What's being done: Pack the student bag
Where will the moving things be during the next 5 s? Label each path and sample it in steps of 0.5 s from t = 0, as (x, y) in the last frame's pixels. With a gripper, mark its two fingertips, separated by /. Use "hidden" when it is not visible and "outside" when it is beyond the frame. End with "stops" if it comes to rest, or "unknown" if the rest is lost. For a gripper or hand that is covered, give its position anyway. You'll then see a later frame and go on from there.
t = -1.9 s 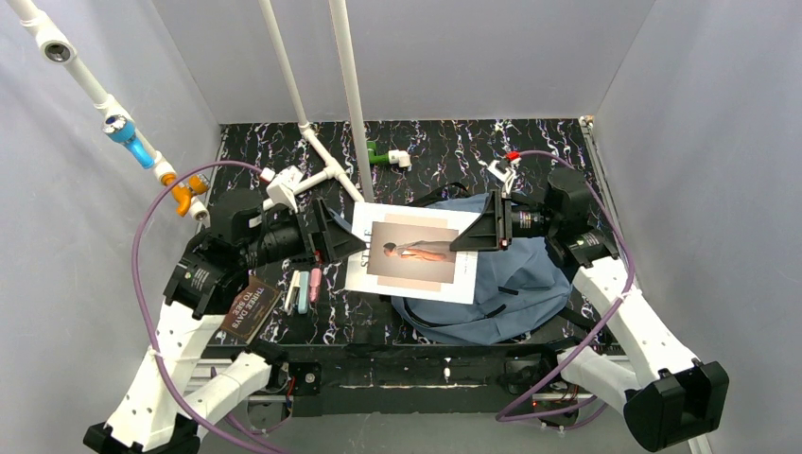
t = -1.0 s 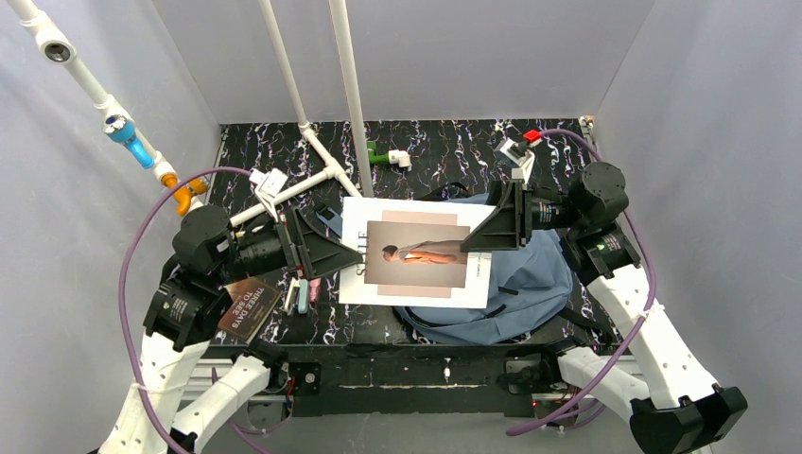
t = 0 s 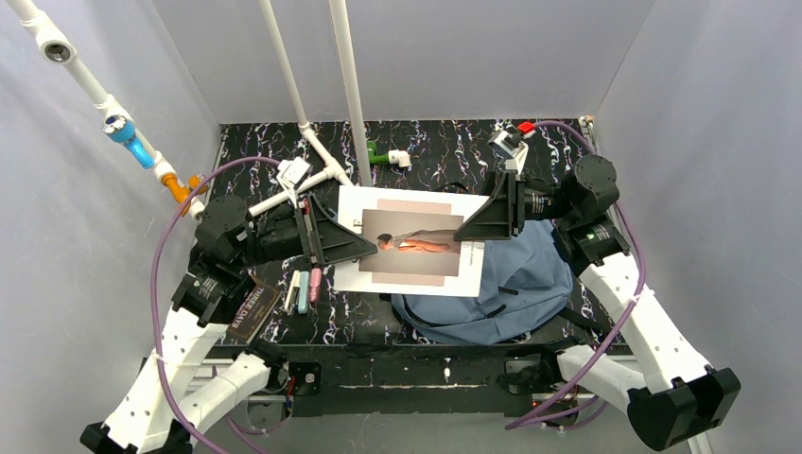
white book with figure on cover: (411, 241) (396, 241) (362, 242) (260, 256) (253, 263) (268, 268) (304, 269) (371, 273) (395, 256) (415, 253) (449, 249)
robot's left gripper: (375, 248)/(377, 246) (376, 252)/(378, 252) (317, 255)/(325, 255) (243, 273)/(255, 272) (246, 281)/(256, 280) (262, 283)/(271, 282) (306, 281)/(315, 280) (361, 276)/(366, 272) (378, 264)/(382, 259) (403, 263)/(408, 258) (438, 249)/(443, 243)
robot's right gripper: (454, 233)/(449, 230) (451, 233)/(444, 231) (444, 203)/(457, 217) (379, 262)/(417, 258) (389, 250)/(422, 242) (416, 237)/(442, 232) (432, 261)/(435, 260) (461, 236)/(462, 236) (457, 220)/(458, 220) stops

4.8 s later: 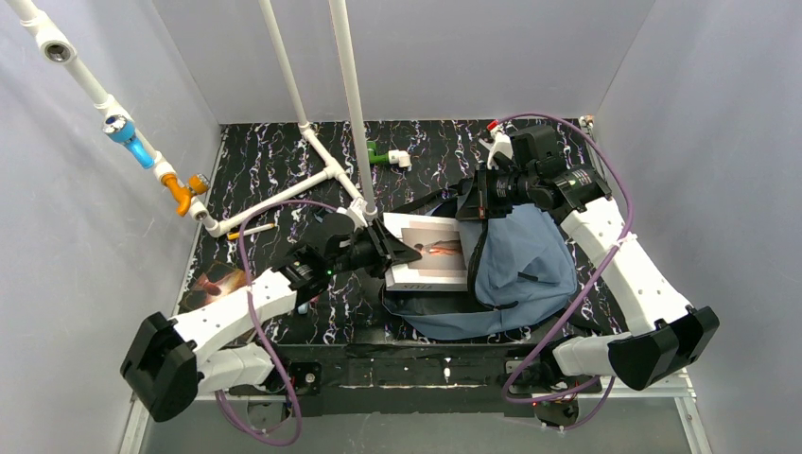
white book with figure on cover: (434, 252) (466, 245) (482, 247) (487, 253) (493, 255) (492, 256) hidden hidden hidden hidden hidden
robot's left gripper: (414, 260)/(419, 255) (453, 248)/(457, 242) (461, 259)/(481, 240) (429, 282)/(458, 268) (453, 268)/(482, 259) (405, 281)/(439, 280) (315, 253)/(348, 264) (206, 250)/(241, 258) (236, 247)/(278, 256) (249, 261)/(290, 270) (250, 258)/(296, 262)
robot's right gripper: (456, 216)/(456, 216) (454, 214)/(454, 214) (454, 216)/(454, 215) (455, 217)/(455, 217) (453, 217)/(454, 217) (452, 222)/(452, 222) (386, 256)/(410, 245) (317, 266)/(349, 239) (273, 303)/(291, 278) (252, 300)/(272, 271) (264, 292)/(275, 269)

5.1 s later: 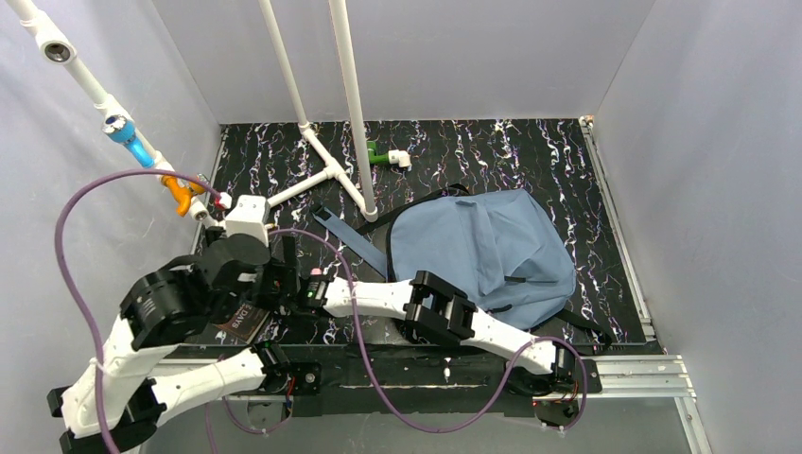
dark book titled Three Days to See: (233, 302) (244, 297) (244, 297) (244, 297) (249, 288) (256, 275) (264, 269) (266, 268) (265, 268) (262, 264) (263, 260)
pink highlighter: (317, 285) hidden hidden (352, 276) (352, 276) (352, 276) (352, 277) hidden (352, 275) stops
robot's left gripper: (251, 258)/(297, 262) (250, 260)/(293, 251) (258, 315)/(292, 290) (253, 312)/(276, 280) (221, 328)/(229, 291) (229, 328)/(231, 292) (250, 297)/(250, 297) (260, 285)/(260, 285) (263, 285)/(263, 285) (263, 283)/(263, 283) (266, 294)/(267, 270)
robot's right gripper: (263, 292)/(275, 269) (307, 278)/(320, 260) (323, 293)/(342, 269) (322, 290)/(343, 268) (325, 282)/(347, 259) (325, 282)/(346, 258) (325, 280)/(347, 258) (312, 293)/(332, 267) (307, 301)/(312, 267) (295, 294)/(295, 263) (293, 276)/(293, 276)

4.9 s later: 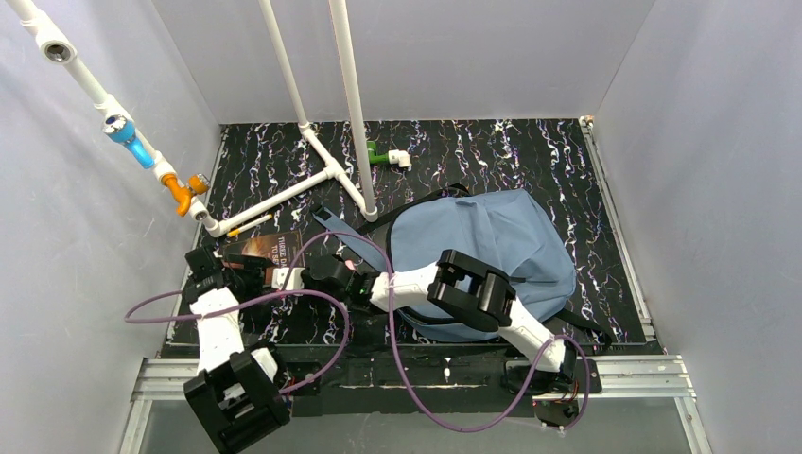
dark book titled Three Days to See: (263, 260) (263, 260) (262, 251) (256, 249) (256, 248) (257, 247) (260, 252) (266, 264) (272, 271) (277, 272) (277, 264)
robot's left gripper: (273, 297)/(275, 268) (277, 292)/(277, 269) (268, 271)/(268, 269) (261, 263)/(261, 263) (260, 262)/(260, 262) (260, 261)/(260, 261) (263, 270)/(263, 258) (271, 277)/(270, 256) (274, 267)/(274, 264) (281, 273)/(281, 273) (278, 251)/(278, 251)
robot's right gripper: (296, 279)/(296, 279) (299, 271)/(299, 271) (305, 277)/(307, 268) (295, 278)/(299, 243) (288, 261)/(287, 237) (280, 258)/(279, 239) (278, 249)/(278, 249) (292, 255)/(292, 255) (295, 264)/(295, 264) (303, 285)/(311, 252) (317, 245)/(345, 236)

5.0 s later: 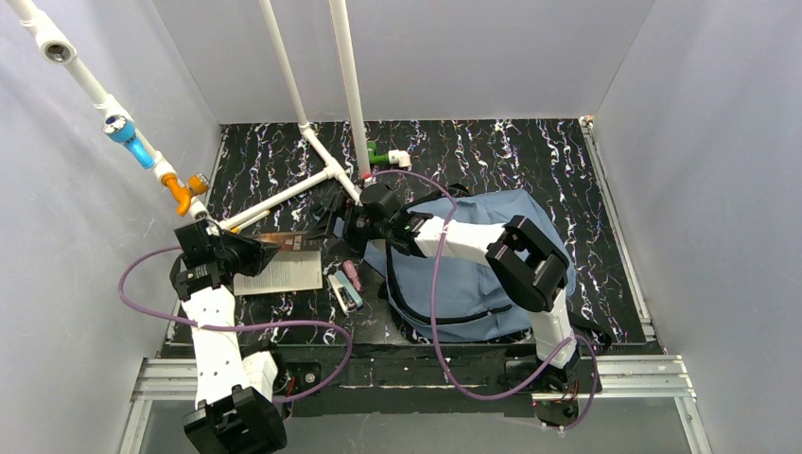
dark book titled Three Days to See: (277, 263) (281, 262) (283, 259) (286, 262) (292, 268) (297, 273) (297, 274) (297, 273) (302, 260) (316, 240) (363, 240)
robot's left gripper: (279, 246)/(279, 246) (282, 245)/(282, 245) (283, 243)/(283, 243) (289, 248)/(289, 248) (297, 253)/(297, 253) (301, 261)/(301, 261) (301, 270)/(301, 269) (301, 282)/(311, 262) (279, 279)/(296, 260) (284, 263)/(301, 245) (331, 236)/(342, 225)
robot's right gripper: (307, 235)/(329, 251) (316, 231)/(335, 254) (312, 232)/(336, 243) (313, 239)/(336, 248) (312, 239)/(333, 247) (320, 248)/(335, 256) (327, 249)/(333, 252) (328, 249)/(330, 250) (330, 224)/(332, 224) (360, 198)/(362, 199) (430, 205)/(431, 206)

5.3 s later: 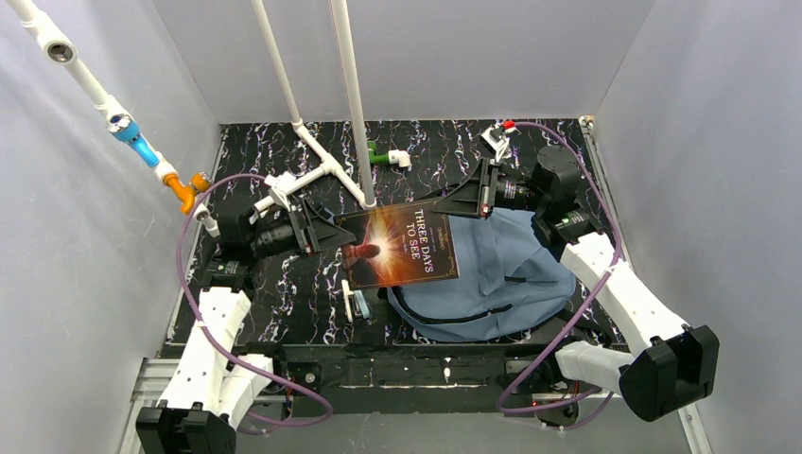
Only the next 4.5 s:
dark book titled Three Days to See: (399, 245) (393, 240) (376, 236) (356, 234) (319, 242) (328, 249) (325, 247) (326, 246) (342, 249) (360, 252)
robot's left gripper: (345, 241)/(354, 236) (366, 257)/(368, 258) (364, 250)/(364, 250) (334, 239)/(335, 238) (311, 251)/(312, 250) (317, 260)/(318, 260) (311, 258)/(313, 258) (313, 259)/(314, 259) (340, 256)/(341, 256) (359, 263)/(360, 262)
robot's right gripper: (433, 206)/(433, 207) (434, 201)/(433, 202) (433, 202)/(432, 203) (443, 214)/(468, 221) (400, 269)/(437, 256) (389, 244)/(427, 234) (387, 247)/(420, 238) (411, 238)/(411, 238) (434, 216)/(434, 216) (440, 202)/(440, 202)

